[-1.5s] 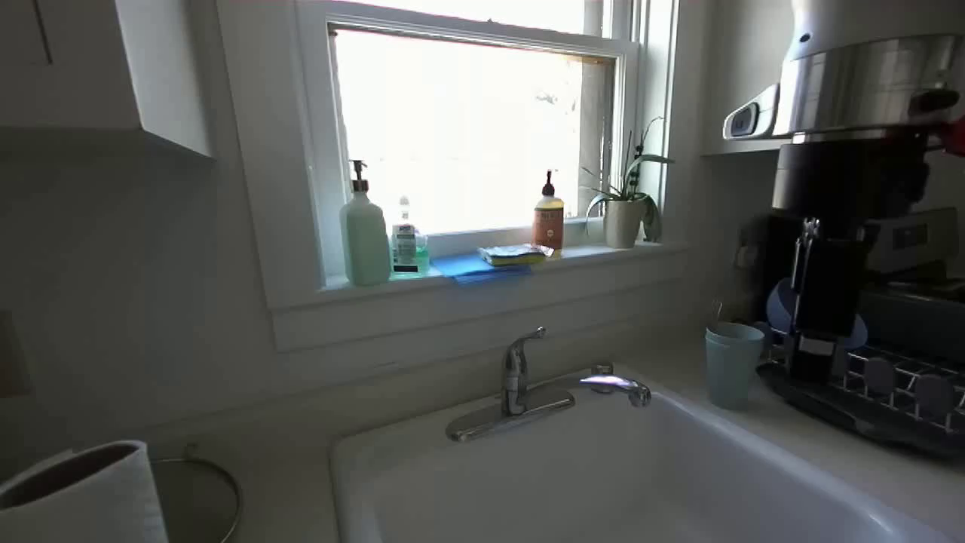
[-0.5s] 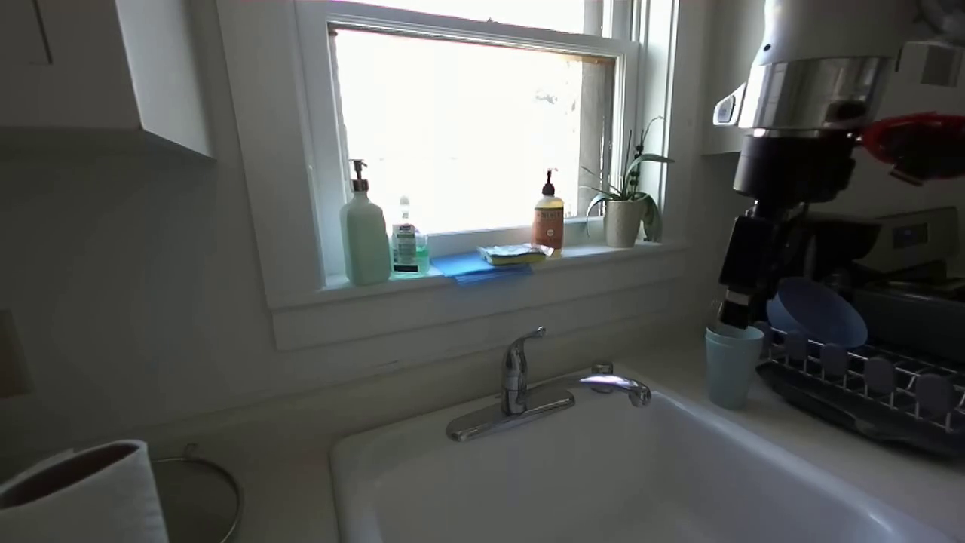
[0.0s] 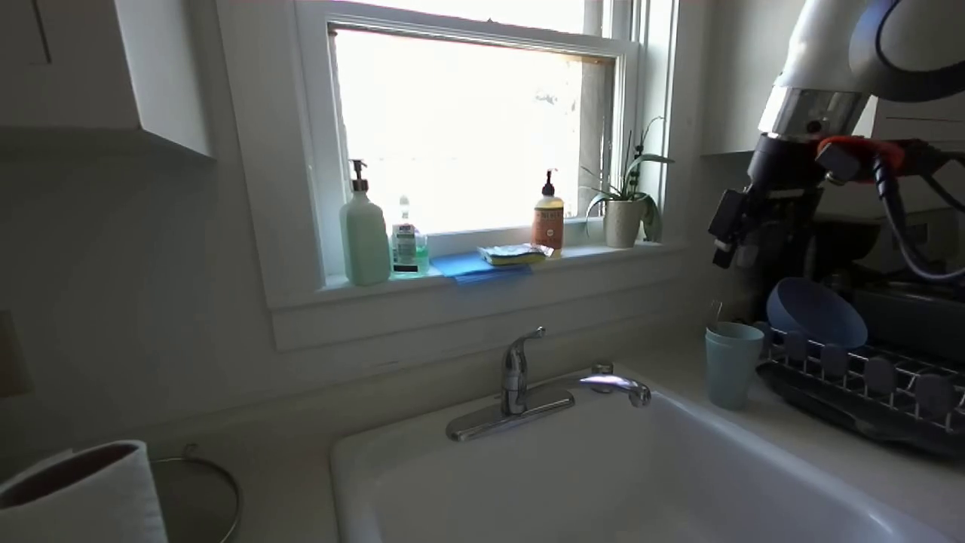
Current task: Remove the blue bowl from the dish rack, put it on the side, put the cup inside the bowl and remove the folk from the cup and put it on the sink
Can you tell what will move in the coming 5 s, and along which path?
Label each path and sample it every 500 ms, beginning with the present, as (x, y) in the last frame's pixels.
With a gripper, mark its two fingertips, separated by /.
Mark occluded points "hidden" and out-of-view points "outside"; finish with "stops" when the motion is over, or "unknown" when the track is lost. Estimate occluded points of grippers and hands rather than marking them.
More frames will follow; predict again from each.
gripper: (767, 258)/(721, 266) (773, 254)/(726, 261) (791, 268)/(742, 273) (782, 290)/(737, 291) (781, 306)/(737, 307) (782, 315)/(737, 316) (777, 318)/(732, 319) (783, 279)/(734, 280) (805, 297)/(758, 300) (788, 303)/(768, 304) (780, 299)/(778, 299)

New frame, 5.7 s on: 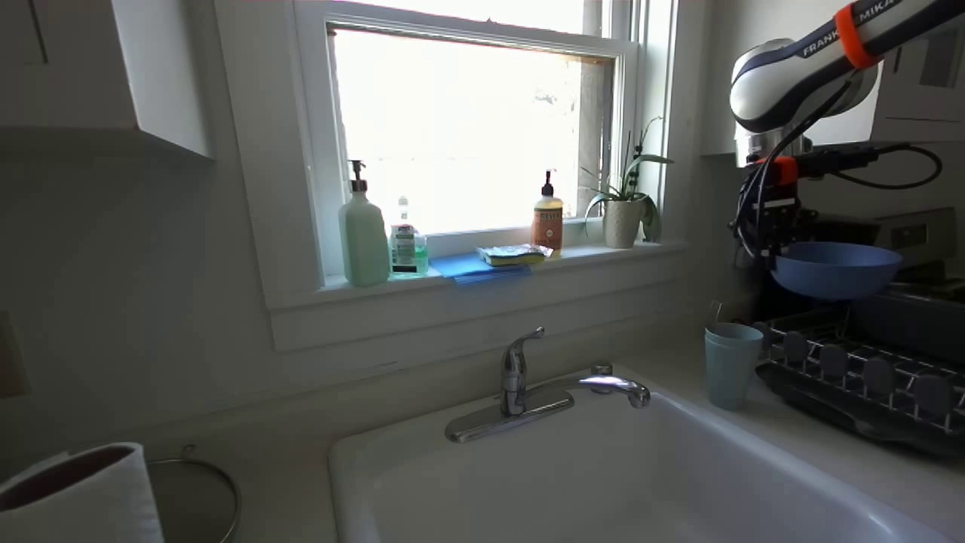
blue bowl: (835, 270) (840, 311) (843, 352) (841, 371) (839, 399) (839, 417) (834, 425) stops
gripper: (777, 269)/(774, 269) (775, 311)/(772, 311) (778, 343)/(775, 343) (776, 364)/(773, 365) (776, 396)/(773, 396) (773, 406)/(770, 406) (778, 420)/(767, 420) (799, 394)/(756, 396) (823, 311)/(762, 311) (827, 324)/(767, 323) (795, 341)/(739, 336)

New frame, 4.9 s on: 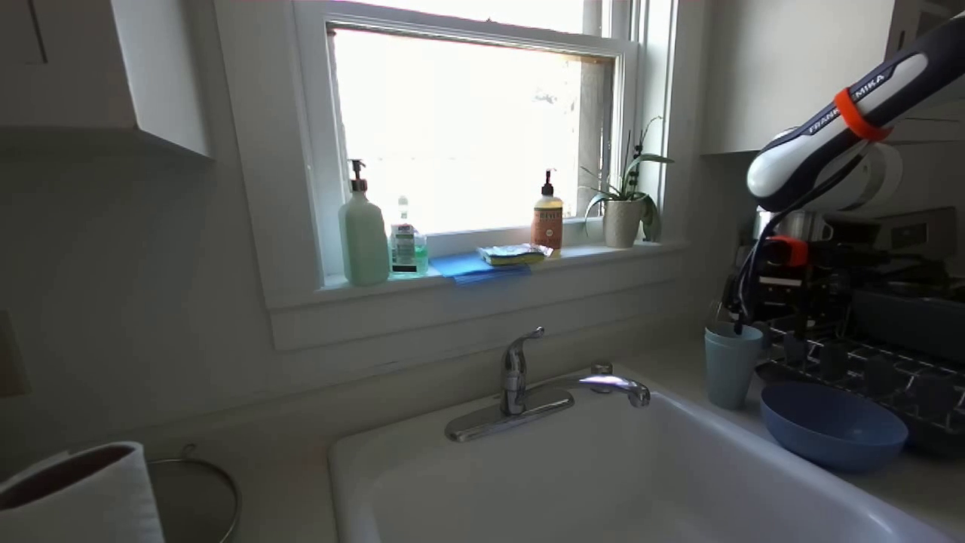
light blue cup: (731, 365) (730, 365) (725, 363) (713, 352) (727, 330) (791, 347) (821, 376) (831, 391) (835, 398) stops
metal fork: (721, 348) (720, 348) (713, 346) (700, 335) (712, 311) (771, 325) (798, 354) (809, 371) (817, 380) (826, 379) (832, 381)
gripper: (798, 341)/(742, 336) (773, 350)/(728, 344) (753, 356)/(738, 353) (740, 347)/(736, 346) (747, 316)/(743, 316) (822, 329)/(818, 330) (857, 363)/(853, 363) (854, 379)/(850, 379) (855, 378)/(830, 379) (861, 348)/(809, 352) (851, 322)/(797, 327)

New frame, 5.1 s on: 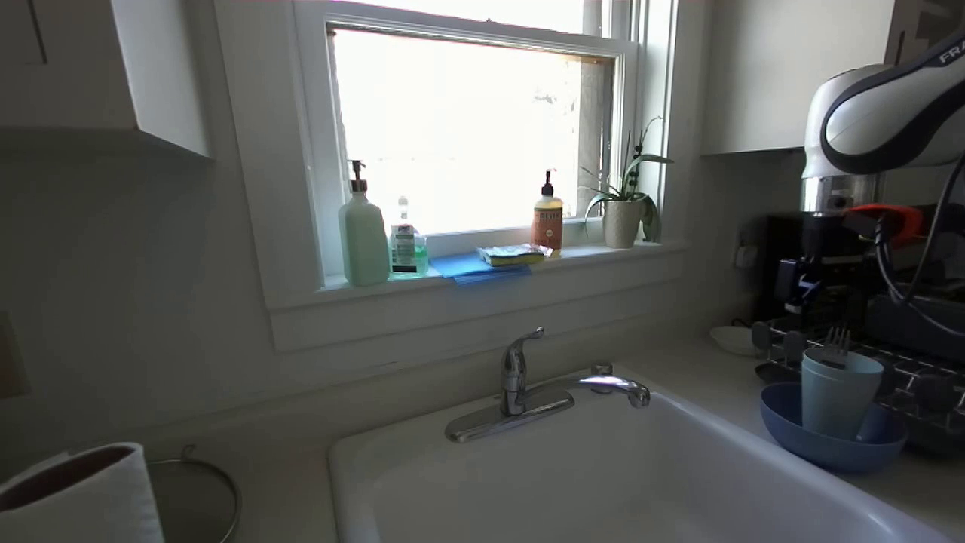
gripper: (856, 323)/(802, 330) (873, 324)/(840, 332) (889, 300)/(870, 305) (908, 299)/(877, 306) (895, 318)/(866, 325) (861, 356)/(845, 361) (834, 367)/(821, 374) (829, 359)/(808, 370) (830, 353)/(803, 364) (829, 343)/(792, 352) (836, 341)/(788, 347)

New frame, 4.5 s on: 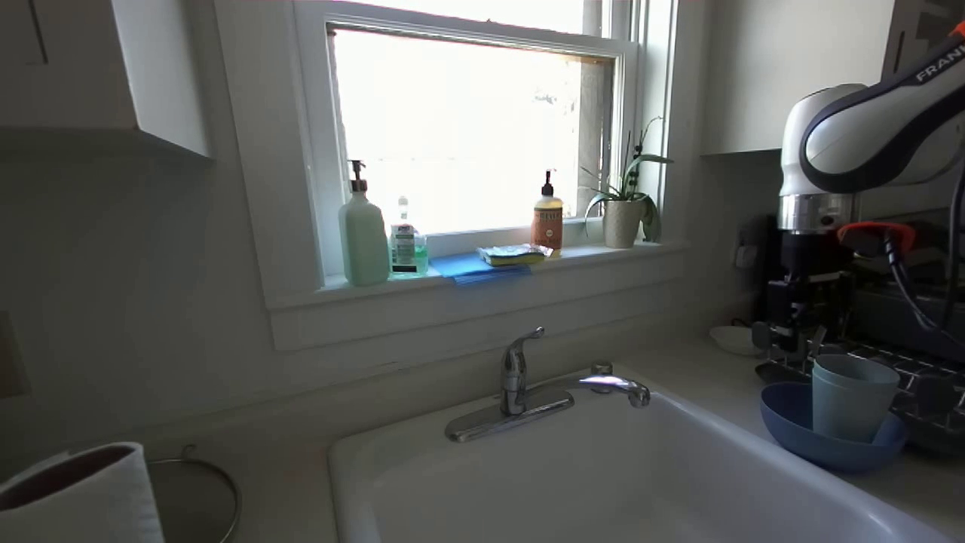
metal fork: (826, 379) (828, 377) (834, 363) (840, 347) (846, 332) (829, 297) (813, 271) (797, 277) (749, 287) (721, 309) (703, 334)
gripper: (829, 342)/(791, 351) (837, 340)/(788, 347) (829, 347)/(805, 349) (824, 336)/(822, 336) (830, 303)/(829, 303) (826, 242)/(824, 242) (809, 234)/(808, 234) (799, 244)/(798, 244) (739, 252)/(738, 252) (704, 292)/(703, 292) (692, 321)/(691, 321)

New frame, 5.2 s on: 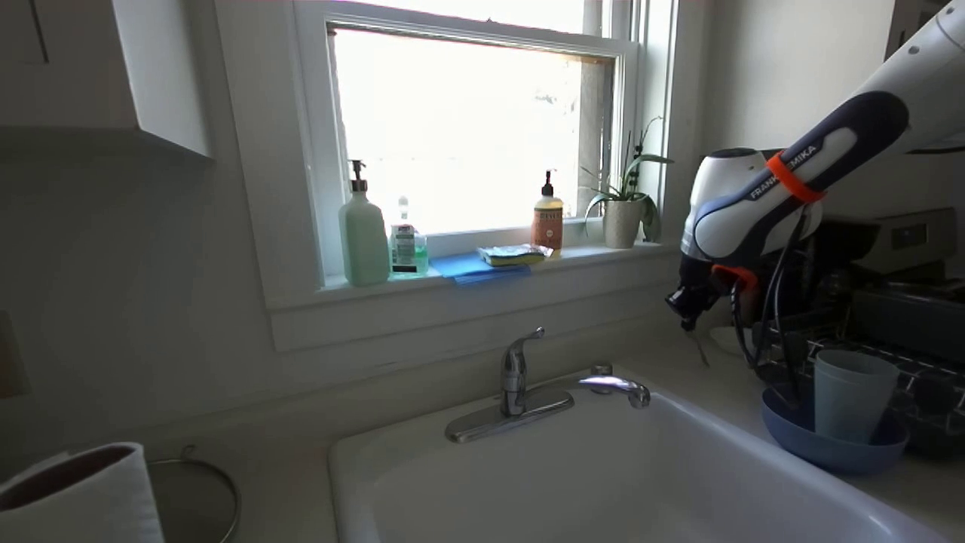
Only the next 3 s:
metal fork: (697, 344) (690, 346) (689, 351) (698, 372) stops
gripper: (688, 329)/(687, 329) (680, 337)/(679, 337) (679, 344)/(678, 345) (688, 373)/(679, 379) (698, 357)/(674, 373) (751, 293)/(715, 309) (812, 248)/(769, 264)

